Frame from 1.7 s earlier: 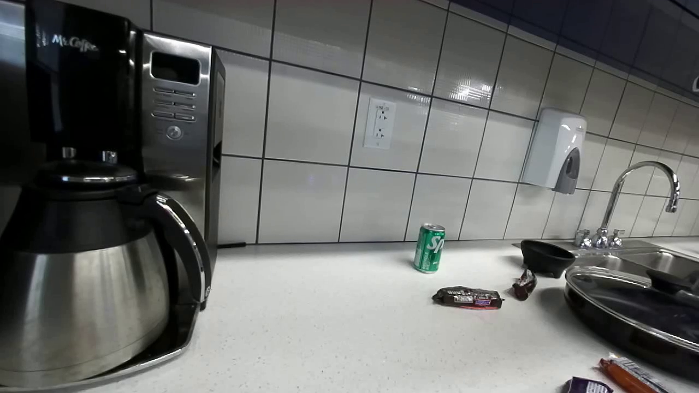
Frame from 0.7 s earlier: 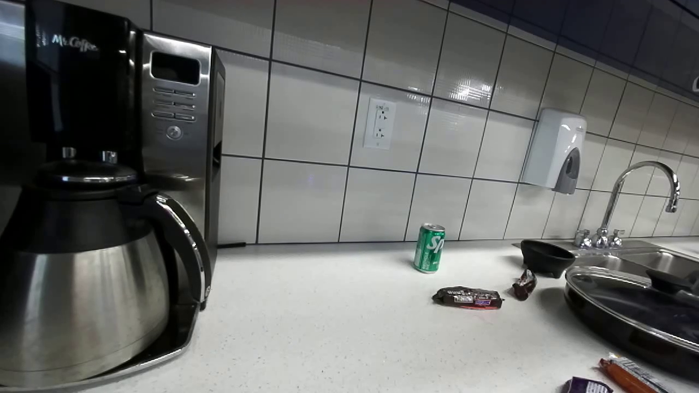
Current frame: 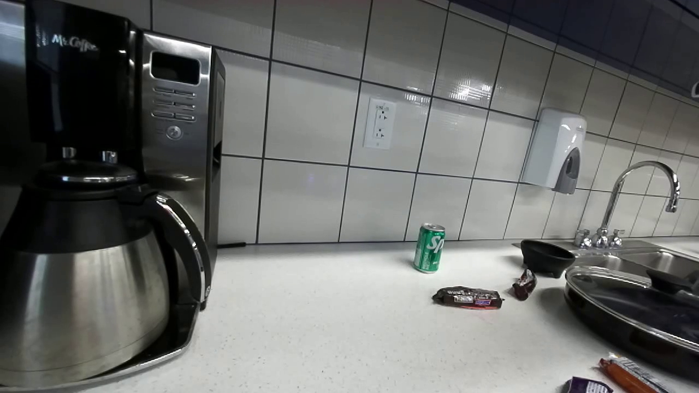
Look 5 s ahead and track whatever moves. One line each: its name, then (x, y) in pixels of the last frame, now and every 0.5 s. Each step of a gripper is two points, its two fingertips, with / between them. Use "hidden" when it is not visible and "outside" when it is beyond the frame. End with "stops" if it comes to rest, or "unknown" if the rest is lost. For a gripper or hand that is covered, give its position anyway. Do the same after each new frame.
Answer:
glass pan lid with black knob: (664, 305) (664, 305) (664, 305) (664, 305) (664, 305) (664, 305) (664, 305) (662, 297) (659, 287) (651, 278) (628, 282)
gripper: outside outside outside outside/(687, 278) outside/(670, 279) (692, 280)/(659, 283) (682, 282)/(653, 285) (673, 284)/(653, 287) (669, 273)/(651, 277) (659, 253)/(645, 257) (634, 252)/(624, 258)

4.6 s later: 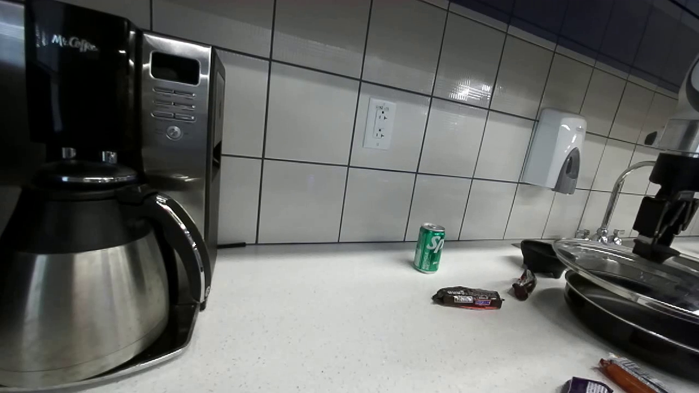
glass pan lid with black knob: (649, 276) (623, 284) (588, 291) (548, 293) (496, 288) (453, 301) (418, 318) (404, 338) (395, 354) stops
gripper: (656, 252)/(643, 256) (625, 252)/(616, 259) (579, 252)/(574, 261) (539, 253)/(536, 265) (490, 243)/(484, 255) (446, 254)/(437, 268) (417, 267)/(407, 284) (404, 282)/(393, 302) (398, 303)/(388, 326) (398, 302)/(387, 326) (398, 265)/(384, 294)

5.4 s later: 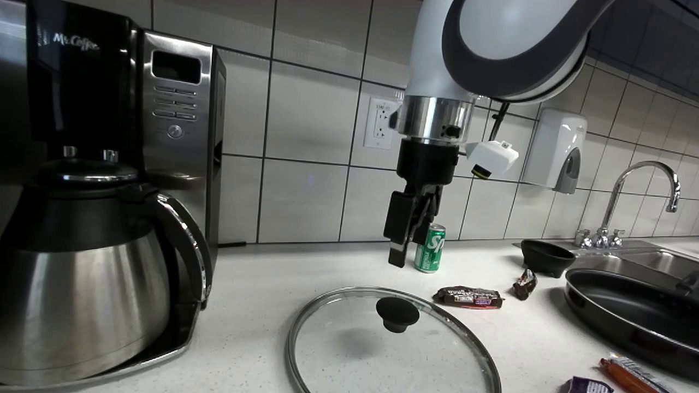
gripper: (417, 242)/(398, 263) (450, 230)/(429, 244) (450, 230)/(428, 245) (450, 230)/(428, 245) (467, 233)/(441, 244) (481, 244)/(449, 248) (485, 260)/(466, 271) (480, 270)/(483, 290) (477, 274)/(493, 298) (470, 275)/(485, 300) (470, 275)/(485, 299)

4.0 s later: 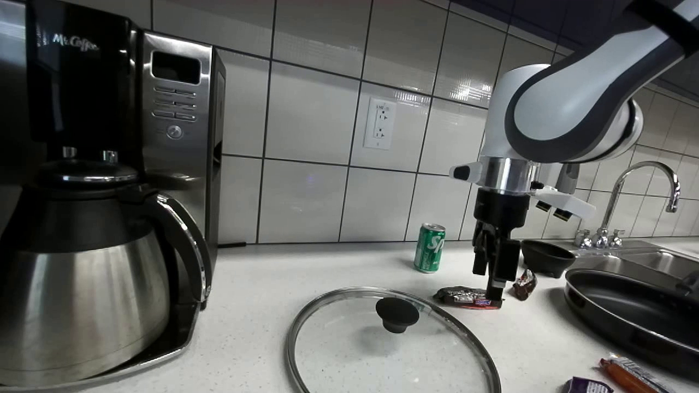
snack bar in dark brown wrapper: (467, 298) (467, 298) (467, 298) (467, 298) (467, 298) (467, 298) (467, 298) (472, 302) (476, 295) (486, 274) (510, 262)
gripper: (477, 274)/(493, 298) (470, 275)/(485, 300) (470, 275)/(485, 299) (470, 275)/(485, 299) (470, 276)/(484, 300) (464, 283)/(477, 307) (463, 289)/(476, 312) (466, 294)/(471, 303) (470, 296)/(472, 299) (484, 272)/(486, 275) (505, 260)/(507, 262)

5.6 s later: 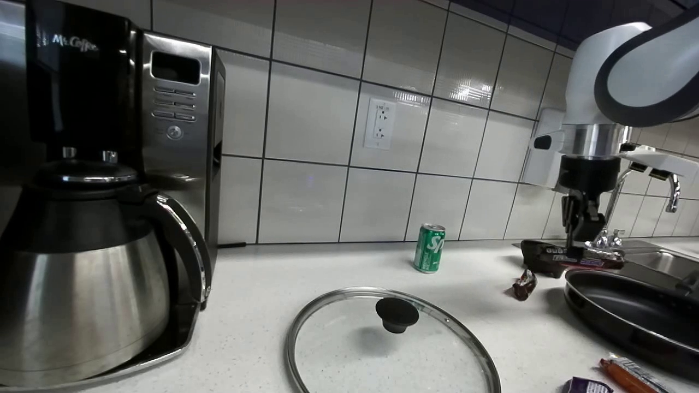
snack bar in dark brown wrapper: (580, 258) (617, 269) (647, 284) (653, 297) (651, 311) hidden hidden hidden hidden hidden hidden
gripper: (571, 255)/(573, 257) (615, 264)/(616, 267) (637, 280)/(638, 283) (635, 289)/(636, 292) (643, 308)/(643, 311) (642, 287)/(642, 305) (630, 258)/(625, 281) (597, 244)/(586, 262) (545, 246)/(527, 259) (535, 258)/(515, 266) (535, 261)/(515, 268)

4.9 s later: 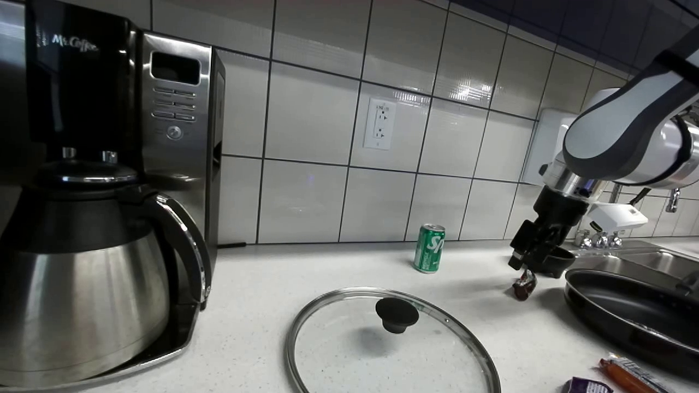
snack bar in dark brown wrapper: (524, 285) (524, 285) (524, 285) (524, 285) (524, 285) (522, 283) (520, 282) (517, 274) (513, 266) (520, 261) (545, 259)
gripper: (535, 260)/(515, 268) (539, 265)/(517, 271) (546, 276)/(520, 280) (543, 279)/(514, 281) (540, 285)/(509, 285) (539, 283)/(510, 283) (531, 286)/(520, 286) (528, 281)/(525, 281) (522, 276)/(520, 276) (524, 255)/(523, 255) (544, 251)/(543, 251)

